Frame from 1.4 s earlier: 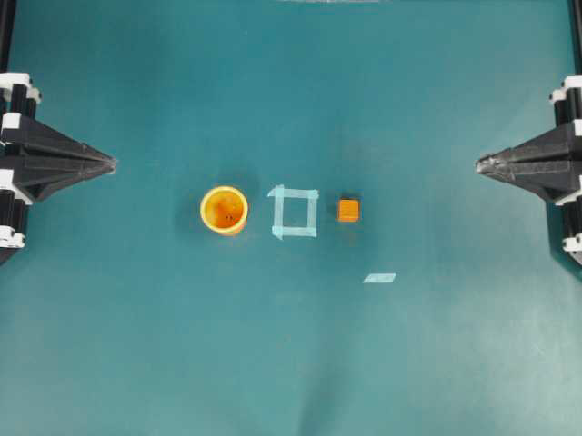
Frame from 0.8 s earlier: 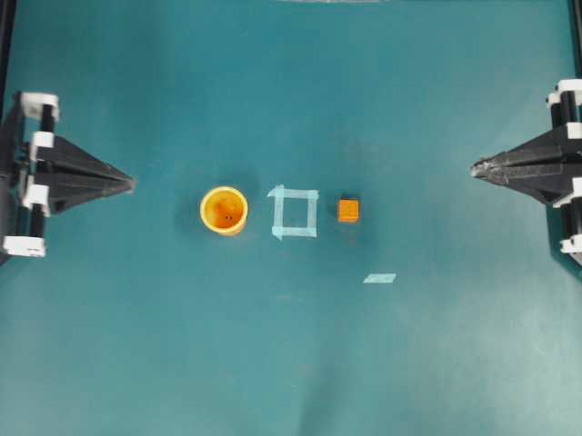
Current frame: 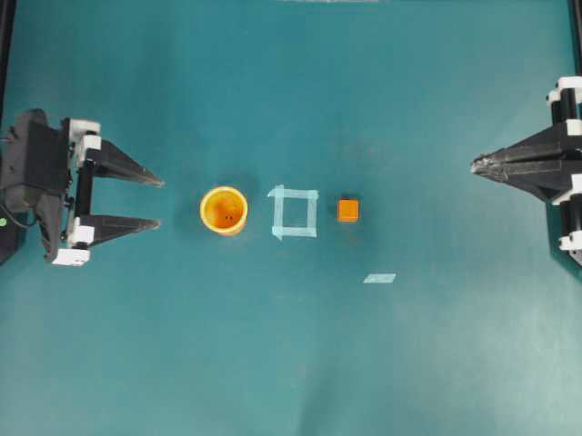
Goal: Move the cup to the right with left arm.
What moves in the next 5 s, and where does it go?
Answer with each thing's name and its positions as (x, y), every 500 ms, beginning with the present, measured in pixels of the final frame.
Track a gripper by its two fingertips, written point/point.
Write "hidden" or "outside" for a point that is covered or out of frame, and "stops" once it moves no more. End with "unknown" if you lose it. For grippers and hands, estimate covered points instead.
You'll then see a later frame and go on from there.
orange cup: (224, 211) (224, 211) (225, 211) (228, 209) (233, 207) (251, 205) (287, 201) (338, 198) (388, 195) (435, 194) (470, 196)
robot's left gripper: (161, 175)/(157, 225) (184, 187)/(182, 243) (215, 194)/(214, 249) (241, 181)/(241, 237) (244, 186)/(244, 232) (256, 187)/(255, 234) (294, 182)/(293, 229) (344, 175)/(345, 224) (398, 172)/(398, 222) (446, 173)/(446, 222) (481, 174)/(482, 223)
robot's right gripper: (485, 179)/(483, 156) (487, 176)/(485, 153) (489, 175)/(487, 152) (490, 174)/(488, 150) (490, 174)/(488, 150) (490, 174)/(488, 151) (490, 174)/(488, 151) (490, 174)/(488, 151) (491, 173)/(489, 149) stops

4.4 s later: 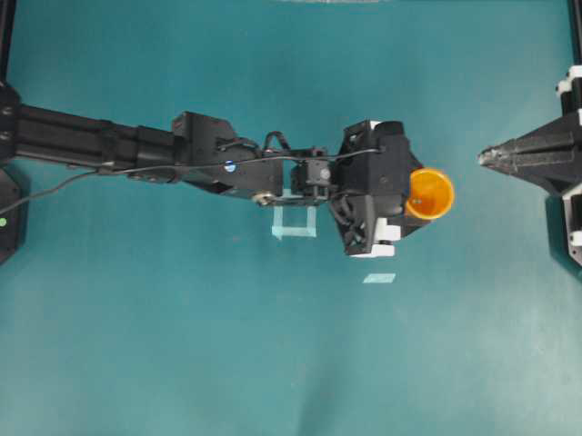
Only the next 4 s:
orange cup: (428, 193) (464, 196) (496, 194) (499, 196) stops
robot's left gripper: (438, 172)/(439, 222) (475, 174)/(476, 224) (506, 174)/(507, 223) (510, 174)/(511, 224) stops

